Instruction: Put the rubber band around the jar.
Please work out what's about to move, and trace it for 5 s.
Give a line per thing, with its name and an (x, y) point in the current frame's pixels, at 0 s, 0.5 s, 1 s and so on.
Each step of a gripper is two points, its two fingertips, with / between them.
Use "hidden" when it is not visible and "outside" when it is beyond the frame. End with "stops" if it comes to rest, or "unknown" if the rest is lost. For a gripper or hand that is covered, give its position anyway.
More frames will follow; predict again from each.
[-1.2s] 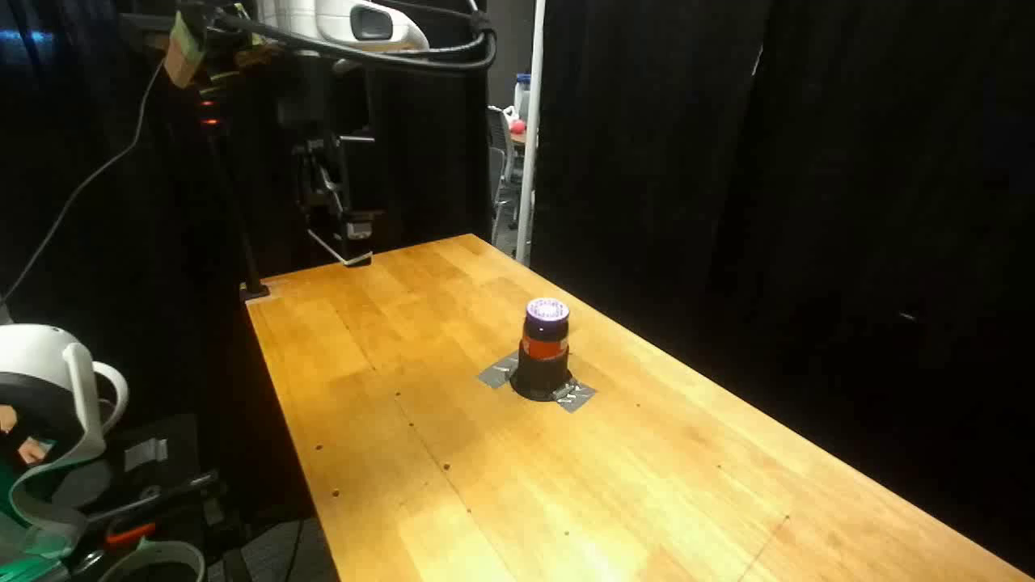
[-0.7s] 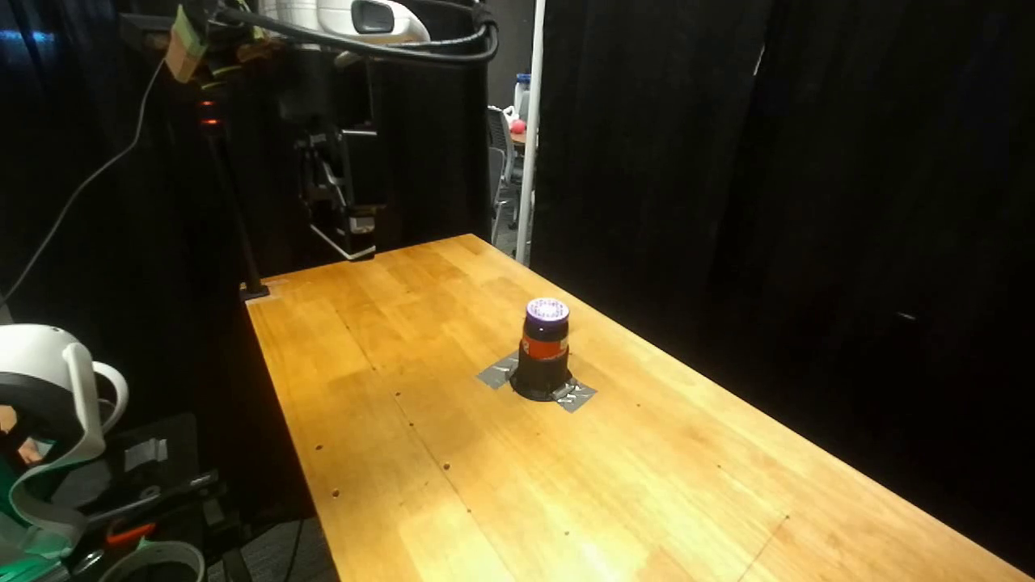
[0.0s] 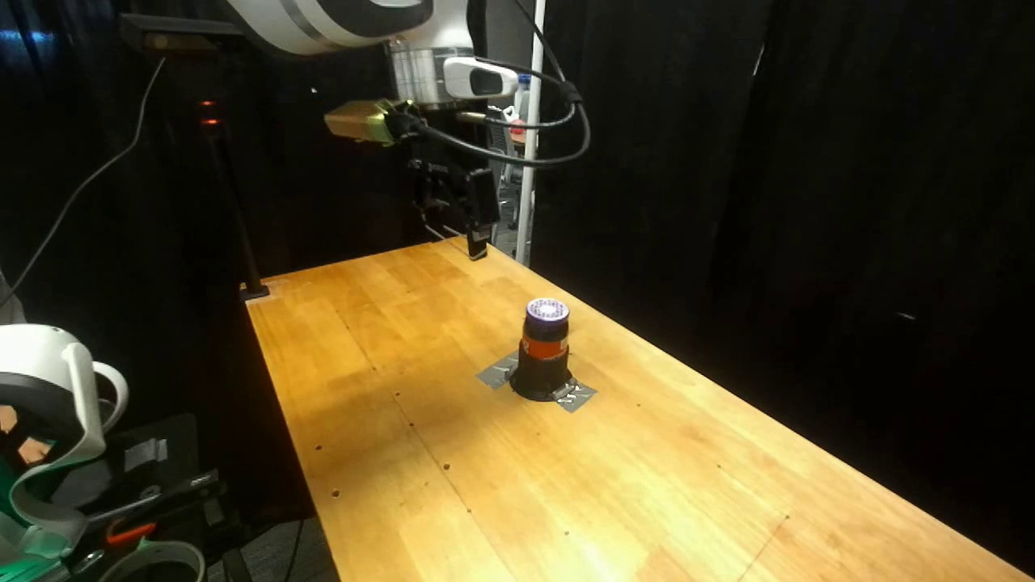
light rubber band: (454, 241) (511, 267) (542, 286) (556, 297) (563, 306) (556, 318) (546, 325) (536, 332) stops
gripper: (480, 257)/(441, 241) (534, 280)/(494, 264) (564, 299)/(524, 281) (579, 312)/(540, 293) (584, 322)/(546, 301) (573, 335)/(538, 311) (566, 337)/(531, 312) (542, 354)/(508, 325) (530, 361)/(507, 338) (521, 351)/(517, 346) (532, 340)/(530, 336)

